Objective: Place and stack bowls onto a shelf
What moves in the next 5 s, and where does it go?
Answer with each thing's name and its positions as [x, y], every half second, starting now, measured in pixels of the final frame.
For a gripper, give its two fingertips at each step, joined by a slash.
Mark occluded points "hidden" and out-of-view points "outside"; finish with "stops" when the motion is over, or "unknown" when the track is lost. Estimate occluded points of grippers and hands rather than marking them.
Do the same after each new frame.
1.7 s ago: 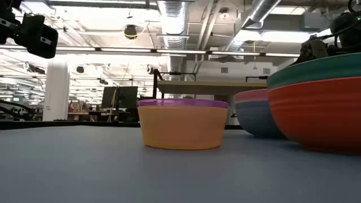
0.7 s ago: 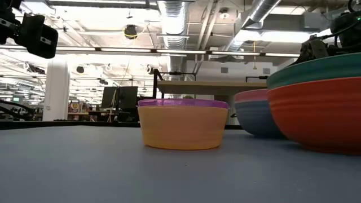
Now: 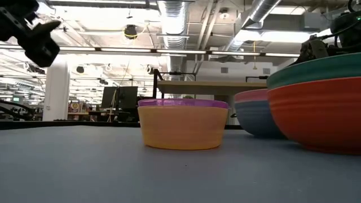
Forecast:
pink bowl: [270, 109] [270, 109] [270, 109] [270, 109] [270, 109] [270, 109] [270, 109] [271, 108] [265, 74] [240, 71] [214, 69]
blue bowl: [271, 120] [271, 120] [271, 120] [271, 120] [271, 120] [271, 120] [271, 119] [272, 119] [265, 89] [264, 99] [264, 109]
robot's left gripper: [63, 25]/outside [81, 48]/[78, 29] [82, 24]/[78, 4] outside outside outside [89, 1]/outside [89, 2]/outside [89, 4]/outside stops
robot's right gripper: [273, 78]/[274, 85] [271, 73]/[275, 88] [274, 31]/[272, 49] outside [299, 70]/[310, 76] [286, 88]/[295, 91] [293, 101]/[301, 102] [297, 101]/[297, 101] [286, 72]/[286, 73] [274, 64]/[274, 65] [221, 52]/[222, 52]

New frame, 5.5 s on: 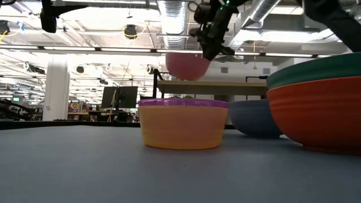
blue bowl: [263, 119] [263, 119] [263, 119] [263, 119] [263, 119] [263, 119] [263, 119] [256, 104] [238, 68] [220, 33] [206, 20]
robot's right gripper: [205, 66]/[205, 66] [204, 72]/[205, 73] [204, 69]/[205, 70] [202, 66]/[208, 69] [234, 32]/[240, 35] [289, 59]/[299, 60] [290, 99]/[301, 100] [292, 116]/[301, 116] [289, 108]/[290, 108] [247, 41]/[248, 41] [212, 33]/[212, 34]

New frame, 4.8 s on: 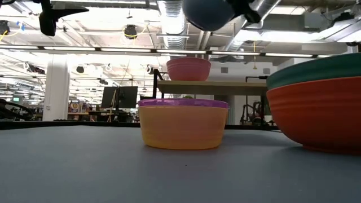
blue bowl: [209, 11] [202, 32] [194, 54] [192, 63] [193, 65] [193, 65] [193, 66] [192, 66] stops
robot's left gripper: [89, 10]/outside [89, 10]/outside [89, 10]/outside [89, 10]/outside [89, 10]/outside [89, 13]/outside [89, 13]/outside [89, 17]/outside stops
robot's right gripper: [221, 25]/[221, 25] [208, 53]/[208, 53] [204, 60]/[206, 61] [204, 60]/[209, 63] [199, 41]/[205, 47] [201, 48]/[201, 48] [199, 51]/[200, 51] [199, 59]/[199, 59] [185, 44]/[185, 44] [181, 53]/[181, 53] [205, 28]/[206, 29]

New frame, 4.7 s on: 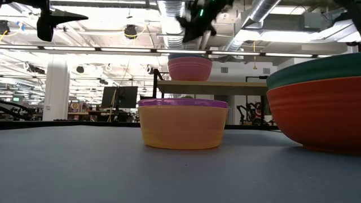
teal bowl: [342, 94] [342, 94] [342, 94] [342, 94] [338, 89] [311, 67] [266, 29] [213, 12] [190, 38] [191, 54] [192, 61]
red bowl: [343, 115] [343, 115] [343, 115] [343, 115] [339, 114] [320, 114] [312, 106] [295, 113] [305, 117] stops
robot's right gripper: [183, 41]/[183, 41] [237, 34]/[239, 36] [298, 50]/[301, 58] [317, 87]/[320, 95] [326, 100]/[327, 102] [310, 87]/[310, 87] [274, 52]/[275, 52] [225, 26]/[226, 26] [205, 46]/[206, 47] [207, 59]/[208, 60] [206, 54]/[210, 56]

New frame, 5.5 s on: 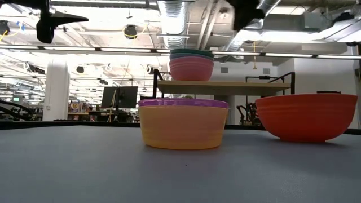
red bowl: [306, 117] [306, 117] [306, 117] [304, 117] [276, 79] [233, 15] [201, 27] [198, 40] [194, 52] stops
robot's right gripper: [232, 30]/[236, 32] [275, 56]/[279, 57] [305, 94]/[313, 95] [313, 111]/[318, 111] [304, 94]/[305, 95] [247, 29]/[247, 30] [215, 36]/[216, 36] [206, 51]/[207, 51] [206, 54]/[210, 56] [210, 29]/[214, 32] [222, 30]/[226, 34]

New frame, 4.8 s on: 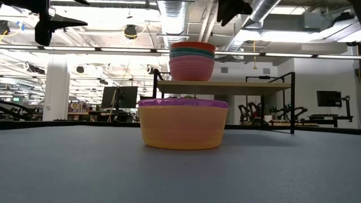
lime green translucent bowl: hidden hidden hidden hidden hidden hidden hidden [201, 121] [200, 105] [210, 96] [219, 91]
orange translucent bowl: hidden hidden hidden hidden hidden hidden hidden [201, 126] [200, 110] [210, 101] [220, 96]
robot's right gripper: [220, 23]/[224, 27] [218, 55]/[222, 58] [211, 93]/[215, 95] [208, 105]/[212, 106] [210, 109]/[212, 110] [210, 109]/[212, 110] [210, 109]/[212, 110] [213, 115]/[215, 116] [212, 104]/[212, 104] [228, 93]/[228, 93] [230, 80]/[230, 80]

